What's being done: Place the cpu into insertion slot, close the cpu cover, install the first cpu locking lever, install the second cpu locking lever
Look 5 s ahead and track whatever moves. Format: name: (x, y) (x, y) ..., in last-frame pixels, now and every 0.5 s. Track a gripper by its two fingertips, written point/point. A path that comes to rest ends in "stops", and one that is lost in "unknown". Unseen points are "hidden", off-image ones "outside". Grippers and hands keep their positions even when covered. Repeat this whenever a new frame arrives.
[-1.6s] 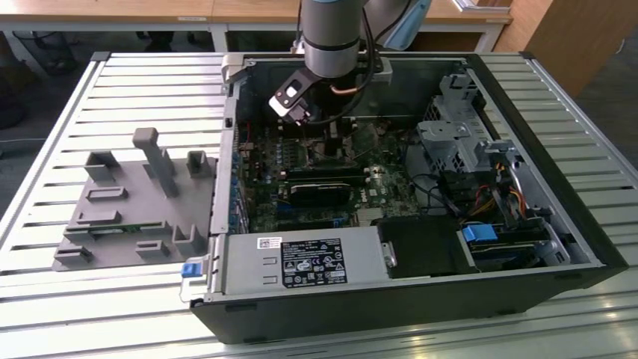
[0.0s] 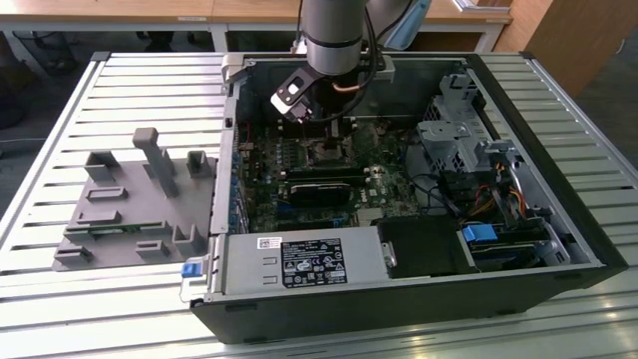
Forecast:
gripper: (330, 153)/(330, 153) (330, 152)/(330, 152) (330, 152)/(330, 152) (331, 151)/(330, 151) (331, 150)/(331, 150) (331, 150)/(331, 149) (331, 149)/(331, 148) (331, 147)/(331, 146) (331, 143)/(331, 143) (332, 139)/(332, 139) (333, 134)/(332, 134)

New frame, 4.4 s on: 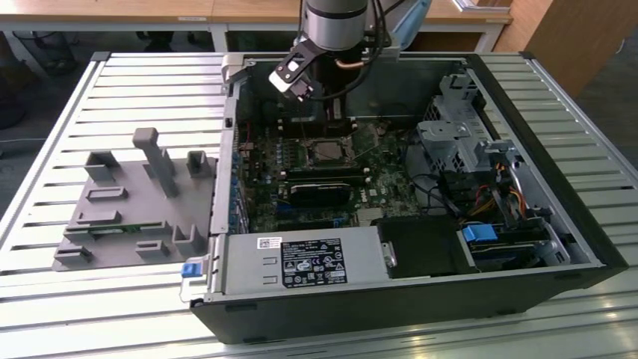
gripper: (332, 140)/(332, 140) (332, 135)/(332, 134) (333, 136)/(333, 135) (333, 138)/(333, 138) (338, 138)/(338, 137) (346, 137)/(346, 137) (352, 137)/(352, 137) (358, 137)/(357, 137) (362, 136)/(362, 136) stops

